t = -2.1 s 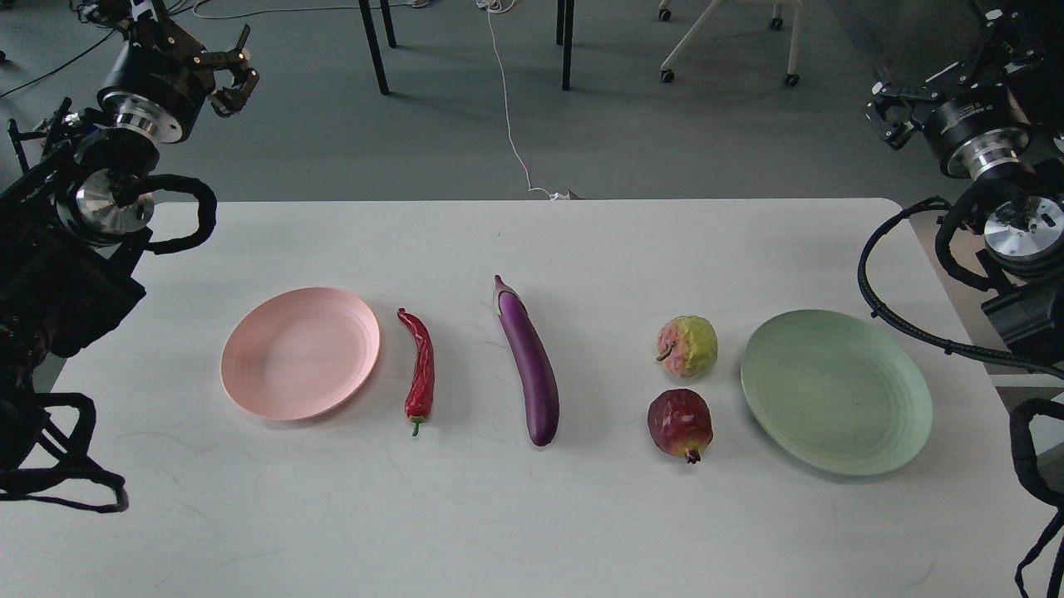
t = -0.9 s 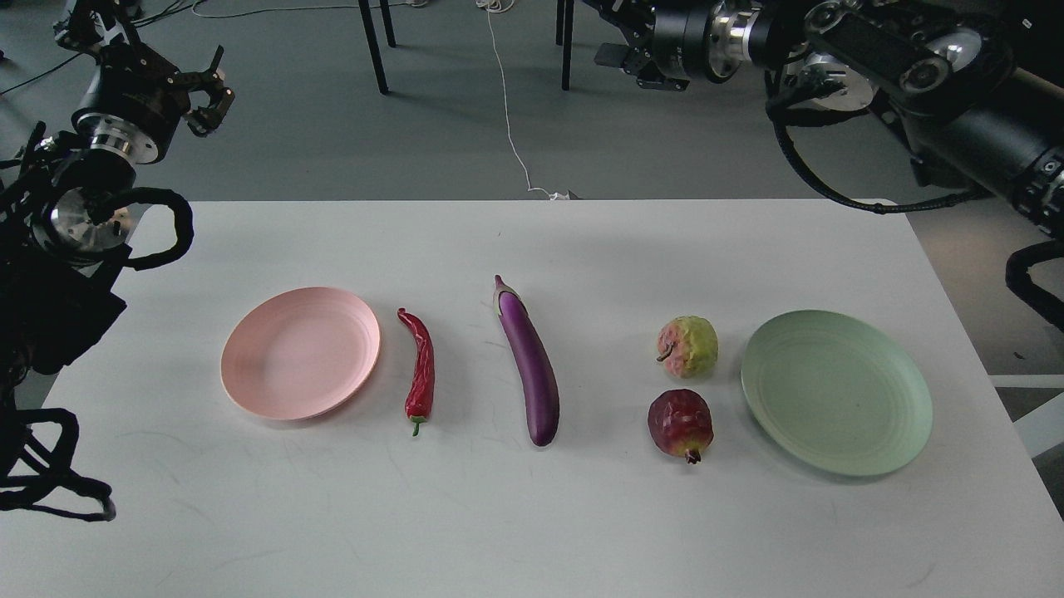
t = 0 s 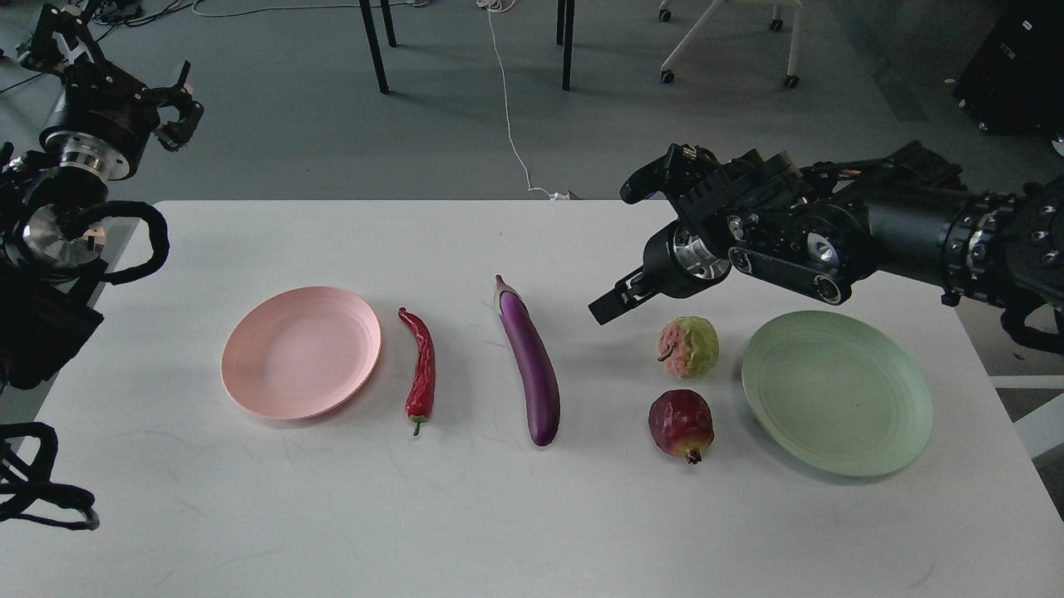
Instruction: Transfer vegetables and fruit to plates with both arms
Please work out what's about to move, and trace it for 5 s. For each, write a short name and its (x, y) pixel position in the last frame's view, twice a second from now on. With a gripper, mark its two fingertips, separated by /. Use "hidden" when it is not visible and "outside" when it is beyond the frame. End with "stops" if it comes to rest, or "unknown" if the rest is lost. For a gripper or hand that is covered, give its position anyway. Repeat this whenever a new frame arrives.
green-pink round fruit: (687, 347) (687, 347) (678, 354) (795, 322) (847, 346) (856, 355) stops
dark red pomegranate: (680, 424) (680, 424) (680, 424) (680, 424) (680, 424) (680, 424) (680, 424) (695, 417) (783, 354) (794, 370) (806, 385)
robot's left gripper: (88, 5)/(174, 61) (70, 5)/(158, 61) (65, 3)/(155, 60) (71, 3)/(160, 59) (68, 2)/(156, 59) (69, 3)/(158, 60) outside/(136, 57) (24, 2)/(117, 61) (26, 1)/(119, 60) (44, 1)/(134, 60) outside/(170, 62)
robot's right gripper: (601, 316)/(649, 285) (655, 344)/(700, 314) (660, 354)/(688, 337) (771, 301)/(803, 281) (823, 355)/(880, 326) (722, 314)/(773, 282) (659, 407)/(700, 369) (672, 429)/(694, 407) (788, 372)/(816, 343) (800, 402)/(850, 366) (707, 142)/(752, 168)

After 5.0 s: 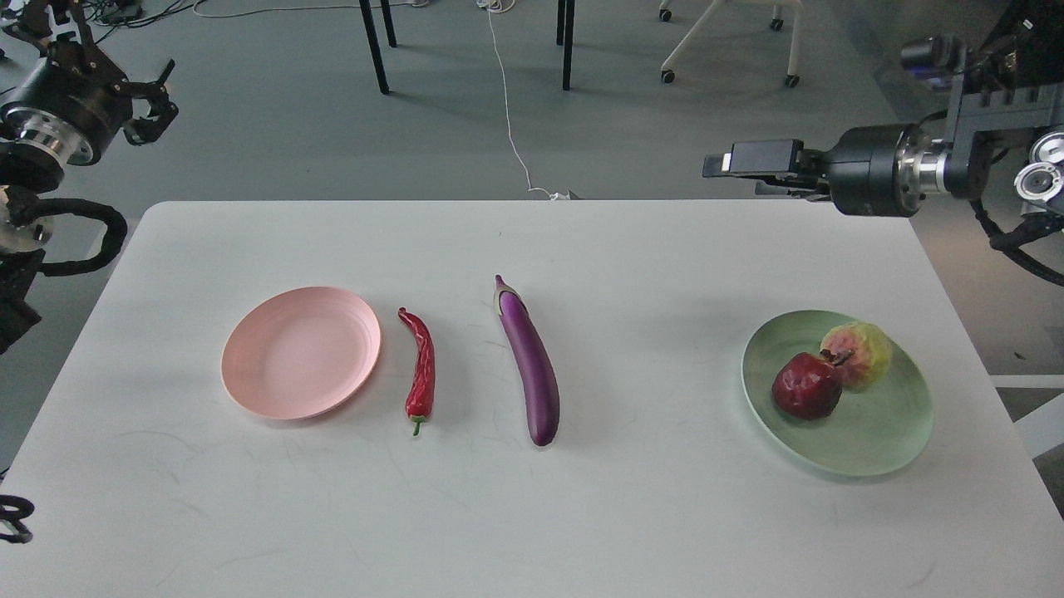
purple eggplant: (530, 362) (530, 362) (530, 362) (530, 362) (530, 362) (526, 359) (462, 338) (353, 316) (299, 372) stops
robot's left gripper: outside/(172, 63) (384, 22)/(383, 96) (571, 269)/(517, 258) (563, 341)/(507, 314) (551, 350)/(499, 330) (537, 348)/(517, 340) (527, 313)/(520, 311) (357, 299)/(348, 298) (323, 356)/(277, 355) (350, 274)/(299, 272) (464, 335)/(418, 317)
robot's right gripper: (708, 135)/(751, 163) (866, 23)/(861, 98) (992, 31)/(918, 104) (1015, 164)/(938, 216) (1005, 170)/(932, 224) (993, 174)/(923, 229) (992, 170)/(922, 225) (998, 169)/(928, 224) (995, 173)/(925, 228) stops

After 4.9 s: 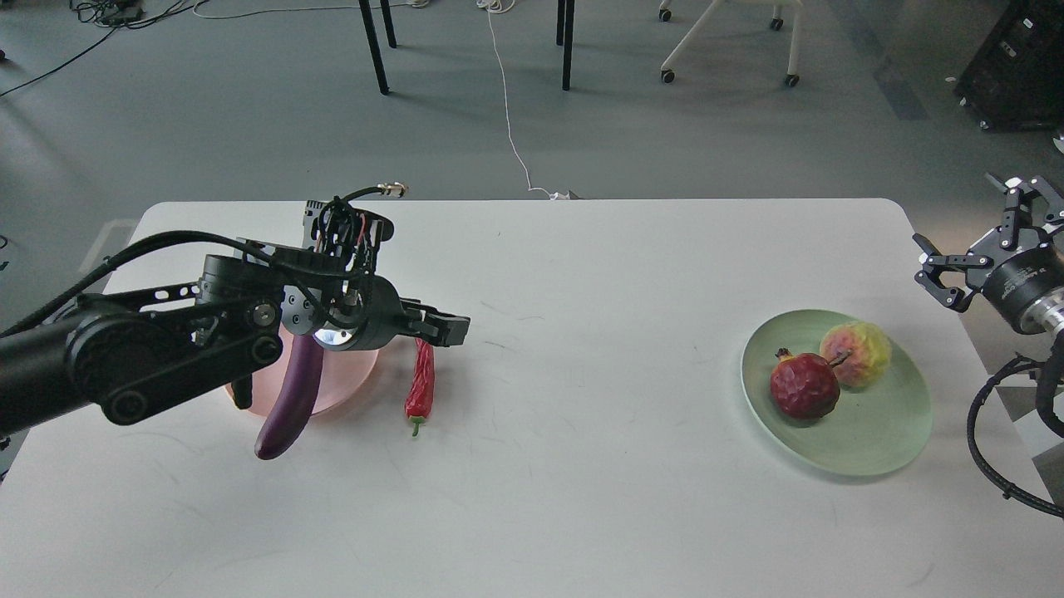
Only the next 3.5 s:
red chili pepper: (421, 369) (421, 369) (421, 369) (418, 352) (349, 339) (341, 356) stops
robot's left gripper: (465, 331)/(419, 315) (439, 372)/(393, 353) (441, 387)/(407, 374) (421, 370)/(411, 366) (346, 351)/(330, 346) (353, 364)/(307, 352) (402, 227)/(348, 245) (339, 64)/(357, 137)
robot's right gripper: (990, 175)/(922, 231) (989, 177)/(921, 233) (987, 176)/(920, 232) (989, 173)/(920, 228) (982, 174)/(914, 229) (981, 172)/(913, 228) (1002, 152)/(927, 207) (1025, 92)/(936, 141)

